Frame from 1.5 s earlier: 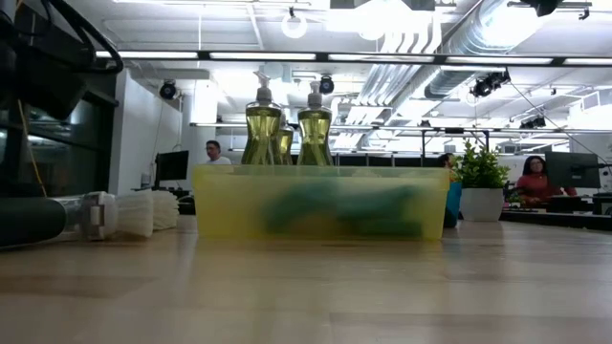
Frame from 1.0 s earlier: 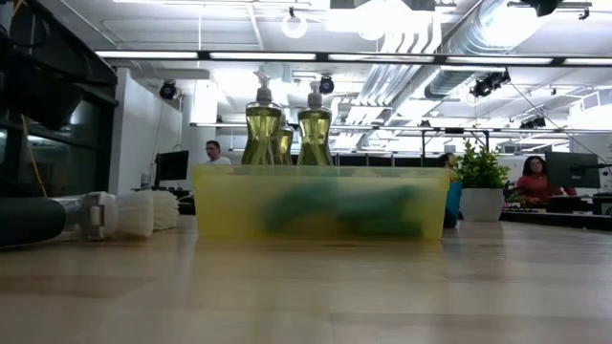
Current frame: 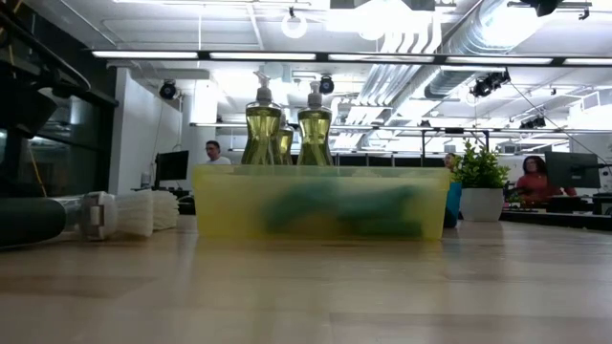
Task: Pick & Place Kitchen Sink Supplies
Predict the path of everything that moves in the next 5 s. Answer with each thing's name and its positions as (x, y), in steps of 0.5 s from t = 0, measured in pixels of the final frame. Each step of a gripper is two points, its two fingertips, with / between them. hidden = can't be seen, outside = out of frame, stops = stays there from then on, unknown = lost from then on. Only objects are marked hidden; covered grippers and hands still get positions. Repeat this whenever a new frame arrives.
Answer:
slim dish brush with white bristles: (88, 211) (90, 212) (91, 212) (88, 186) (122, 101) hidden hidden hidden hidden hidden hidden
robot's left gripper: outside outside outside outside (29, 113)/(33, 103) (121, 8)/outside outside outside outside outside outside

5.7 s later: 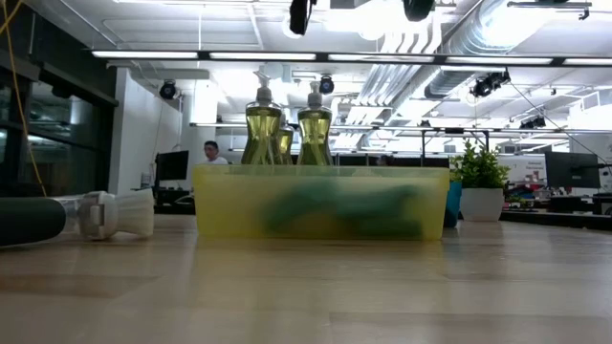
slim dish brush with white bristles: hidden hidden hidden hidden (383, 33) (384, 101) (371, 143) (369, 152) (374, 160) (377, 173) (379, 183)
robot's right gripper: outside outside outside outside (374, 36)/(379, 50) (375, 106)/(382, 114) (362, 149)/(371, 156) (360, 154)/(369, 159) (363, 167)/(374, 173) (360, 167)/(375, 175) (357, 158)/(380, 171)

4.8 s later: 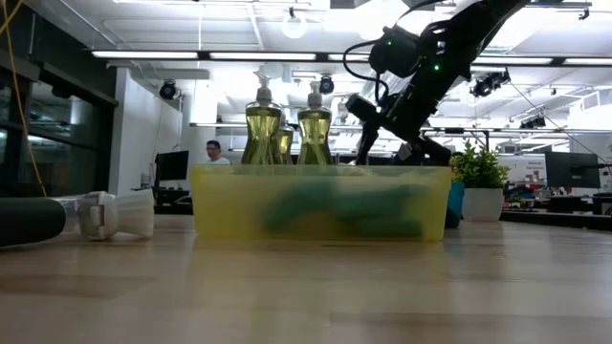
dish brush with thick dark handle: (62, 219) (62, 219) (62, 219) (62, 219) (62, 219) (62, 219) (62, 219) (64, 219) (71, 219) (80, 216) hidden
robot's left gripper: outside outside (222, 16)/outside (158, 54)/(178, 26) (93, 94)/(126, 74) outside outside outside outside outside (19, 38)/(31, 9)
robot's right gripper: (355, 165)/(378, 178) (367, 136)/(389, 150) (385, 77)/(403, 97) (403, 41)/(417, 66) (414, 21)/(425, 50) (419, 11)/(427, 42) (424, 1)/(430, 35) outside/(434, 29) stops

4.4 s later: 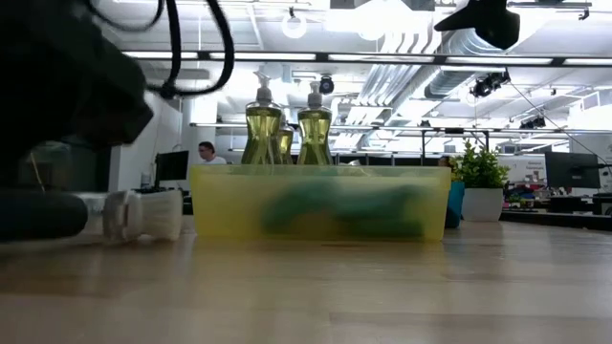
robot's left gripper: outside (7, 66)/(22, 42) outside outside outside outside outside outside stops
robot's right gripper: outside/(434, 28) outside/(435, 28) outside/(425, 20) outside outside outside outside outside outside outside outside

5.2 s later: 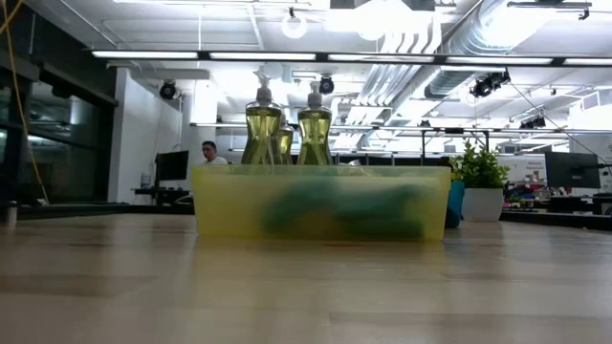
dish brush with thick dark handle: hidden hidden hidden hidden hidden (344, 11) (392, 57) (394, 103) (387, 140) (388, 161) (386, 174)
robot's right gripper: outside outside outside outside outside outside (370, 45)/(376, 55) (379, 88)/(387, 95) (372, 133)/(382, 140) (371, 156)/(382, 162) (367, 153)/(384, 164)

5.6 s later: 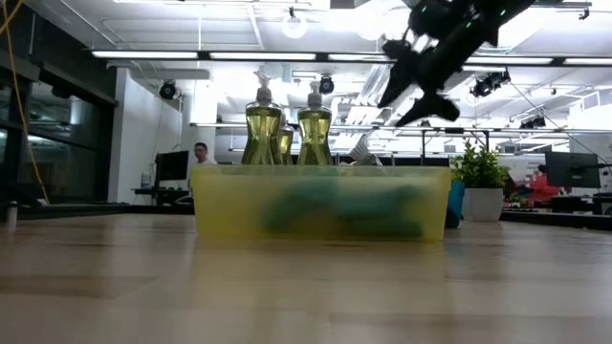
robot's left gripper: outside (170, 20)/(171, 0) (159, 31)/outside (148, 29)/outside (152, 37)/(137, 4) (156, 44)/(148, 15) (149, 59)/(142, 31) (155, 92)/(149, 65) (156, 87)/(146, 72) (125, 64)/(82, 45) (125, 65)/(83, 45)
robot's right gripper: (375, 115)/(391, 131) (406, 16)/(415, 43) outside/(407, 26) outside/(433, 13) outside/(458, 18) (488, 1)/(472, 38) (481, 43)/(471, 76) (481, 73)/(472, 103) (476, 84)/(468, 110) stops

